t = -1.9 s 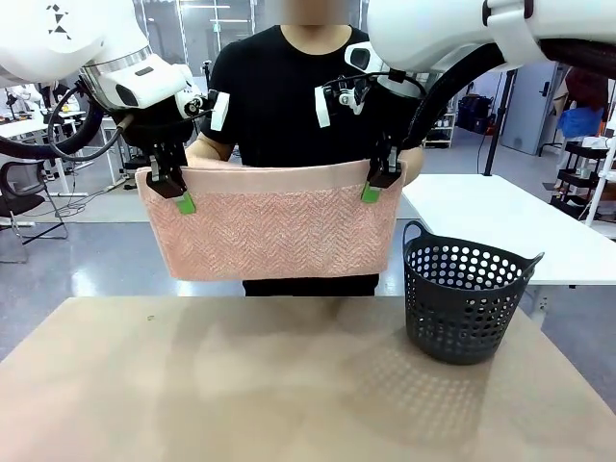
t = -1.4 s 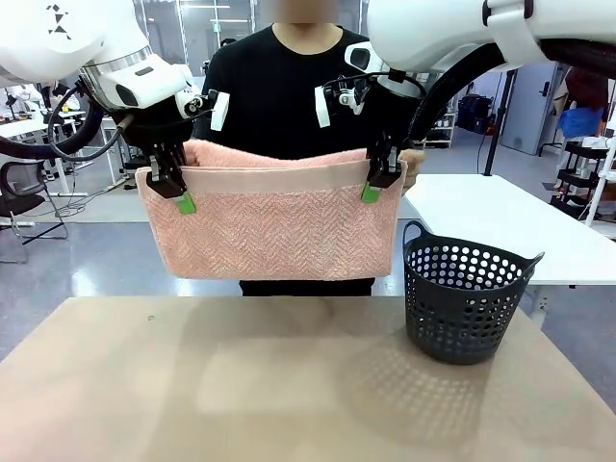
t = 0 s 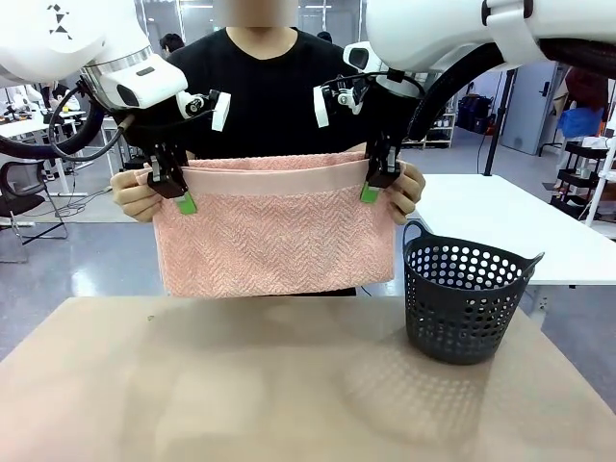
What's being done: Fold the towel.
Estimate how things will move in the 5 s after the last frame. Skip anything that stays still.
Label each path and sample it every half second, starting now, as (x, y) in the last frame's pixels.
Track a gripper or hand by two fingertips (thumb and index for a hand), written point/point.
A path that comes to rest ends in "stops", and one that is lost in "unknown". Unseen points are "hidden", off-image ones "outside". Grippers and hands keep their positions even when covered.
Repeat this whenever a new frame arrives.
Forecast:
pink towel: (275, 225) (276, 223) (277, 219) (280, 215) (282, 214) (277, 237) (276, 288) (275, 343) (270, 351) (264, 346) (306, 345)
hand on the left: (149, 169)/(152, 179) (150, 169)/(156, 179) (151, 166)/(161, 176) (152, 161)/(165, 174) (152, 162)/(168, 179) (154, 190)/(172, 209) (176, 259)/(170, 276) (191, 330)/(161, 351) (200, 325)/(170, 341) (208, 300)/(183, 309) (316, 304)/(321, 315)
hand on the right: (394, 163)/(388, 174) (394, 161)/(388, 174) (396, 156)/(389, 169) (399, 150)/(389, 163) (405, 153)/(389, 167) (397, 187)/(380, 197) (377, 255)/(373, 271) (362, 319)/(378, 339) (351, 326)/(370, 340) (342, 319)/(358, 325) (351, 310)/(358, 325)
robot's left gripper: (192, 211)/(192, 210) (189, 217)/(194, 202) (188, 210)/(193, 193) (183, 195)/(193, 163) (145, 125)/(149, 92) (9, 84)/outside outside stops
robot's right gripper: (366, 199)/(366, 201) (366, 195)/(368, 205) (365, 177)/(369, 203) (362, 156)/(366, 187) (391, 76)/(392, 115) (530, 82)/(509, 103) (598, 94)/(558, 105) stops

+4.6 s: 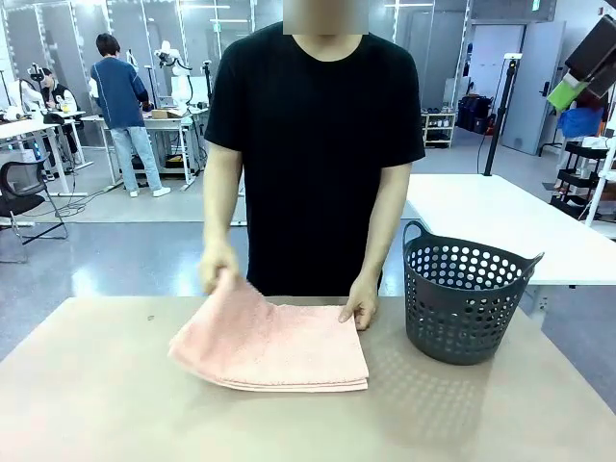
pink towel: (269, 343) (315, 346) (317, 346) (299, 373) (290, 406) stops
black perforated basket: (465, 297) (465, 297) (465, 297) (465, 297) (465, 297) (463, 290) (451, 255) (439, 219) (449, 200) (473, 191) (492, 184)
hand on the left: (233, 281)/(210, 291) (337, 310)/(349, 320) (337, 301)/(351, 303) (236, 283)/(233, 294) (225, 283)/(223, 293) (218, 293)/(211, 305) (265, 291)/(258, 302) (311, 289)/(304, 299) (348, 279)/(339, 290) (379, 265)/(365, 276) (404, 255)/(388, 265)
hand on the right: (342, 320)/(358, 325) (353, 308)/(358, 325) (343, 299)/(359, 324) (323, 336)/(344, 346) (322, 351)/(340, 362) (355, 285)/(350, 295) (384, 241)/(385, 253) (413, 197)/(420, 211) (433, 174)/(440, 189) (448, 166)/(451, 180) (459, 159)/(459, 172)

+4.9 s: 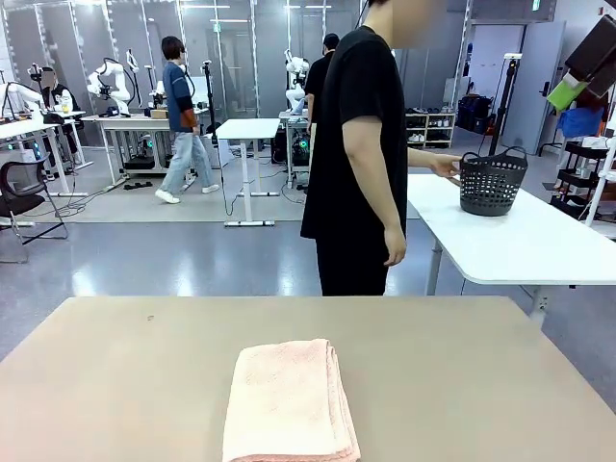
hand on the left: (403, 254)/(387, 265) (408, 259)/(392, 269) (412, 264)/(397, 273) (411, 265)/(396, 275) (413, 276)/(396, 288) (413, 280)/(396, 291) (403, 263)/(389, 272) (394, 254)/(379, 263) (399, 257)/(383, 267) (408, 257)/(393, 268) (408, 260)/(393, 271)
robot's left gripper: outside outside outside (101, 283)/(71, 291) (189, 339)/(157, 357) (225, 361)/(196, 379) (239, 367)/(213, 390) (254, 381)/(229, 406) (259, 392)/(255, 397) (258, 395)/(256, 398) (248, 388)/(245, 392)

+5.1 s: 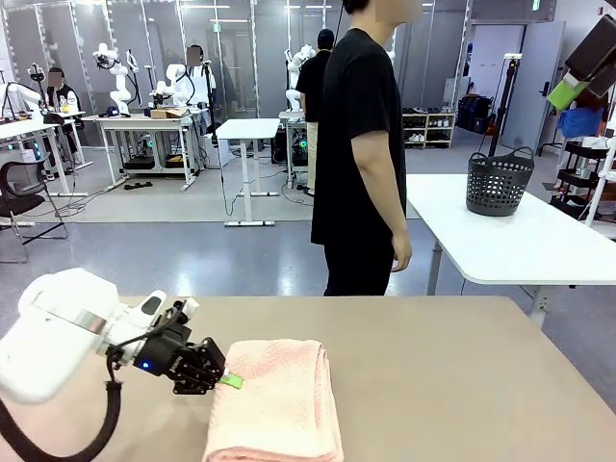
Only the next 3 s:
pink towel: (274, 403) (197, 395) (140, 388) (83, 381) (59, 381) stops
hand on the left: (408, 261)/(393, 271) (409, 259)/(394, 269) (406, 259)/(391, 268) (403, 258)/(389, 268) (403, 258)/(387, 268) (404, 254)/(388, 264) (401, 250)/(386, 260)
robot's left gripper: (242, 387)/(239, 390) (170, 372)/(167, 376) (58, 353)/(54, 356) (34, 350)/(22, 359) (32, 344)/(7, 359) (24, 331)/outside (19, 334)/outside

